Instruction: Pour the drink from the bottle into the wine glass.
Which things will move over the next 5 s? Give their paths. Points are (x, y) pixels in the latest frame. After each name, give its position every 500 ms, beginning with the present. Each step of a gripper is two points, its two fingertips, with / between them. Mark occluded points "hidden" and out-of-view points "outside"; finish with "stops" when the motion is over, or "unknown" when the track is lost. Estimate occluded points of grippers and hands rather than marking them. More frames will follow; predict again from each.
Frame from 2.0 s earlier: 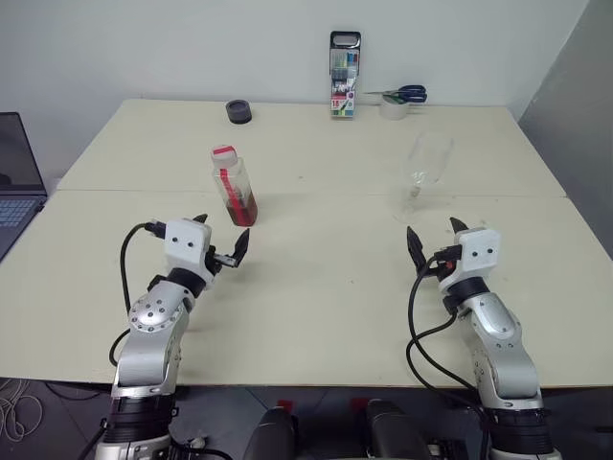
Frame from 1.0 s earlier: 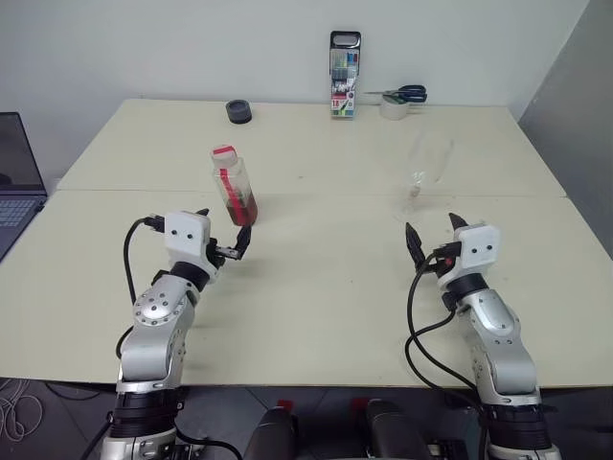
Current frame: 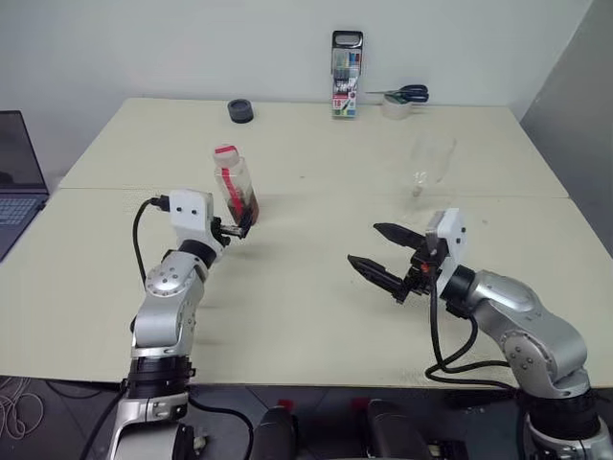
clear drink bottle with red tape: (236, 190) (236, 190) (236, 190) (236, 190) (239, 189) (244, 192) (323, 221) (343, 238) (352, 246) (353, 254) (352, 249)
white bottle cap with red stripe: (224, 155) (224, 155) (224, 155) (224, 155) (229, 154) (235, 158) (321, 188) (345, 206) (356, 215) (358, 225) (357, 217)
left gripper: (212, 195)/(252, 206) (216, 185)/(257, 195) (218, 172)/(257, 182) (219, 160)/(258, 169) (223, 161)/(255, 167) (230, 165)/(258, 170) (324, 195)/(345, 210) (351, 216)/(366, 235) (362, 228)/(374, 247) (366, 234)/(378, 256) (365, 227)/(377, 247)
right gripper: (347, 256)/(374, 225) (343, 254)/(368, 219) (337, 250)/(359, 212) (331, 246)/(352, 206) (332, 244)/(353, 205) (334, 241)/(356, 201) (355, 237)/(385, 197) (343, 222)/(370, 191) (336, 217)/(355, 196) (342, 234)/(351, 203) (356, 224)/(381, 182)

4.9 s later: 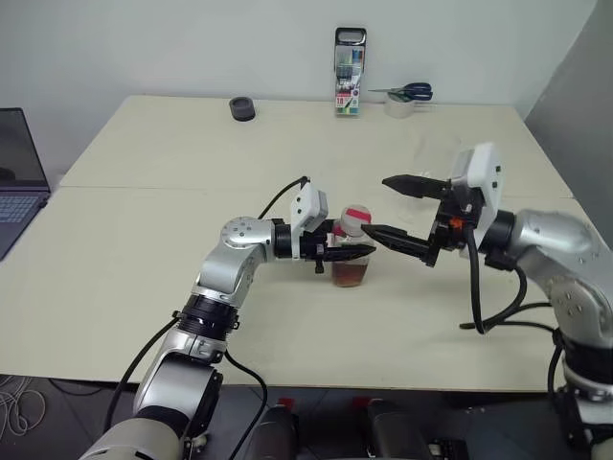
clear drink bottle with red tape: (351, 250) (355, 243) (355, 244) (355, 245) (352, 241) (350, 236) stops
white bottle cap with red stripe: (356, 218) (359, 211) (361, 213) (363, 216) (359, 210) (356, 203) stops
left gripper: (364, 228)/(376, 248) (368, 223)/(379, 241) (368, 226)/(379, 245) (369, 228)/(379, 248) (363, 222)/(375, 241) (360, 215)/(373, 234) stops
right gripper: (361, 226)/(381, 181) (337, 214)/(378, 187) (339, 219)/(366, 193) (340, 225)/(353, 200) (342, 222)/(367, 195) (338, 207)/(377, 184) (335, 197)/(368, 182) (336, 201)/(358, 185) (342, 214)/(361, 182) (334, 214)/(358, 179) (342, 211)/(370, 177)

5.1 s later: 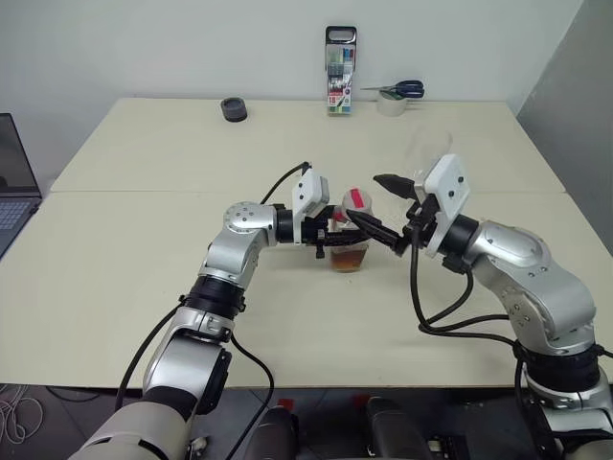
clear drink bottle with red tape: (351, 235) (349, 235) (345, 237) (345, 237) (345, 238) (345, 238) (345, 239) (344, 239) (344, 239) (333, 237) (317, 235)
white bottle cap with red stripe: (356, 202) (353, 201) (350, 200) (350, 200) (350, 200) (350, 201) (349, 201) (349, 202) (349, 202) (378, 227) (427, 275)
left gripper: (361, 215)/(373, 235) (359, 214)/(370, 234) (356, 215)/(367, 235) (356, 215)/(367, 235) (356, 216)/(367, 236) (356, 216)/(367, 236) (356, 216)/(367, 236) (356, 217)/(368, 237) (356, 217)/(369, 238) (344, 216)/(357, 236) (326, 213)/(340, 232)
right gripper: (345, 210)/(373, 177) (341, 217)/(369, 182) (333, 205)/(362, 174) (335, 206)/(364, 175) (338, 208)/(367, 178) (340, 210)/(368, 179) (340, 211)/(366, 182) (339, 212)/(362, 185) (337, 214)/(358, 188) (366, 234)/(387, 216) (417, 278)/(437, 268)

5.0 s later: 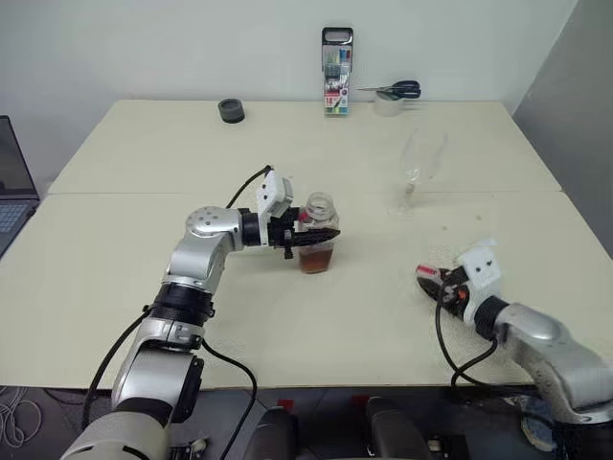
clear drink bottle with red tape: (317, 235) (294, 218) (209, 191) (193, 196) (186, 201) (186, 201) (186, 201) (184, 202) (181, 203) stops
clear wine glass: (422, 174) (422, 174) (422, 174) (422, 174) (422, 174) (422, 174) (422, 174) (421, 174) (418, 173) (416, 172) (373, 182)
left gripper: (326, 213)/(340, 232) (296, 195)/(317, 210) (198, 166)/(225, 172) (180, 170)/(209, 176) (175, 181)/(218, 190) (170, 196)/(212, 205) (168, 223)/(211, 234) (184, 237)/(222, 253) (234, 231)/(263, 259) (284, 225)/(305, 264) (261, 219)/(286, 254)
right gripper: (417, 278)/(437, 268) (419, 298)/(447, 274) (333, 263)/(354, 223) (306, 256)/(326, 218) (297, 256)/(318, 217) (306, 261)/(329, 223) (323, 263)/(350, 232) (346, 254)/(376, 231) (367, 224)/(395, 211) (389, 195)/(415, 190) (356, 203)/(372, 199)

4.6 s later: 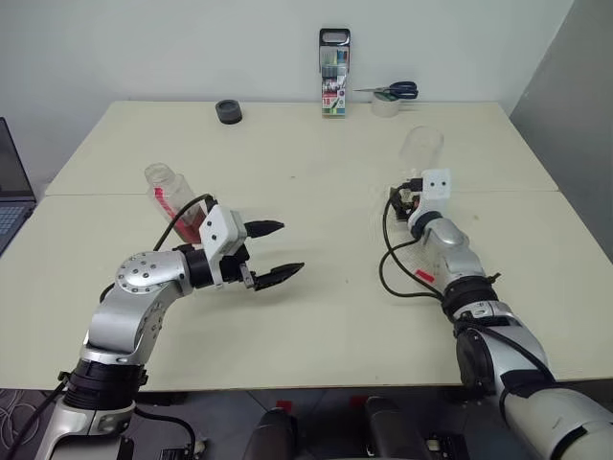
clear drink bottle with red tape: (177, 204) (177, 204) (177, 204) (177, 204) (177, 204) (177, 204) (183, 203) (188, 201) stops
clear wine glass: (415, 170) (362, 184) (309, 199) (307, 200) (307, 200) (310, 200) (314, 200) stops
left gripper: (284, 224)/(305, 264) (255, 218)/(282, 252) (226, 212)/(259, 240) (230, 203)/(265, 230) (237, 193)/(271, 221) (233, 201)/(269, 227) (195, 222)/(235, 237) (165, 234)/(207, 242) (165, 214)/(207, 226) (170, 201)/(213, 211) (179, 193)/(214, 201)
right gripper: (394, 190)/(410, 187) (347, 207)/(362, 202) (301, 223)/(314, 217) (294, 232)/(316, 217) (296, 238)/(324, 216) (318, 264)/(341, 233) (317, 275)/(337, 237) (314, 286)/(332, 240) stops

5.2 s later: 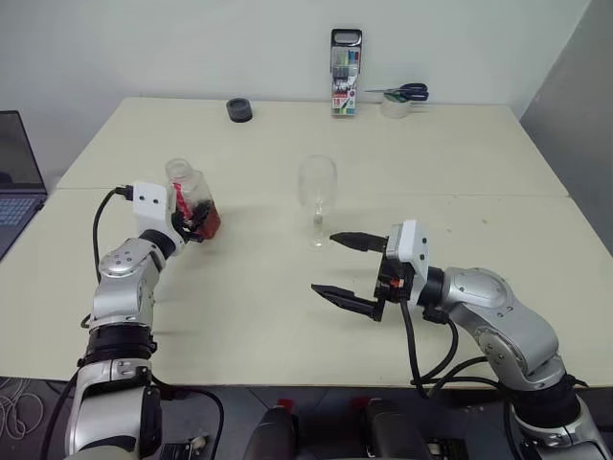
clear drink bottle with red tape: (193, 199) (223, 175) (253, 150) (268, 135) (274, 130) (280, 125) (278, 118) (273, 112) (270, 107) (271, 102) (271, 97)
left gripper: (183, 193)/(212, 200) (219, 163)/(237, 178) (256, 134)/(262, 156) (274, 117)/(275, 143) (280, 112)/(279, 139) (287, 106)/(283, 134) (286, 100)/(281, 128) (281, 95)/(276, 123) (278, 91)/(273, 118) (279, 85)/(274, 112) (280, 80)/(274, 107)
right gripper: (311, 286)/(329, 237) (324, 256)/(346, 212) (337, 226)/(362, 186) (339, 214)/(367, 177) (340, 217)/(368, 179) (341, 220)/(369, 182) (340, 219)/(369, 183) (339, 221)/(368, 186) stops

